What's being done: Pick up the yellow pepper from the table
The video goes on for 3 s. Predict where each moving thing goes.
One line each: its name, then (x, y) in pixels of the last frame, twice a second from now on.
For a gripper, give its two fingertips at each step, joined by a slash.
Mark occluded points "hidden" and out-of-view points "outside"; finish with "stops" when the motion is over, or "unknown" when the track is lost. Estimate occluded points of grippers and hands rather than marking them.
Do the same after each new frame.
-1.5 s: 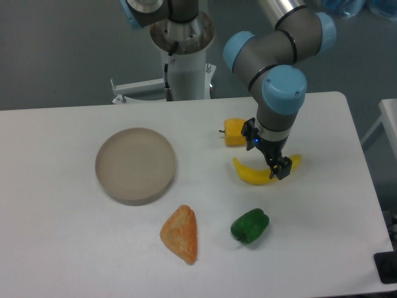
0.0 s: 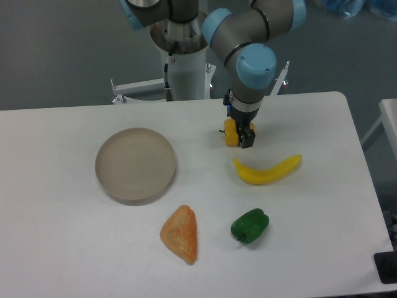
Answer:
yellow pepper: (239, 132) (239, 132) (239, 132) (240, 133) (248, 131) (256, 142) (256, 153)
gripper: (241, 144)/(231, 116) (236, 142)/(232, 115) (239, 139)/(235, 112) (238, 141)/(235, 123) (245, 135)/(243, 126) (258, 143)/(254, 136) (261, 160)/(257, 152)

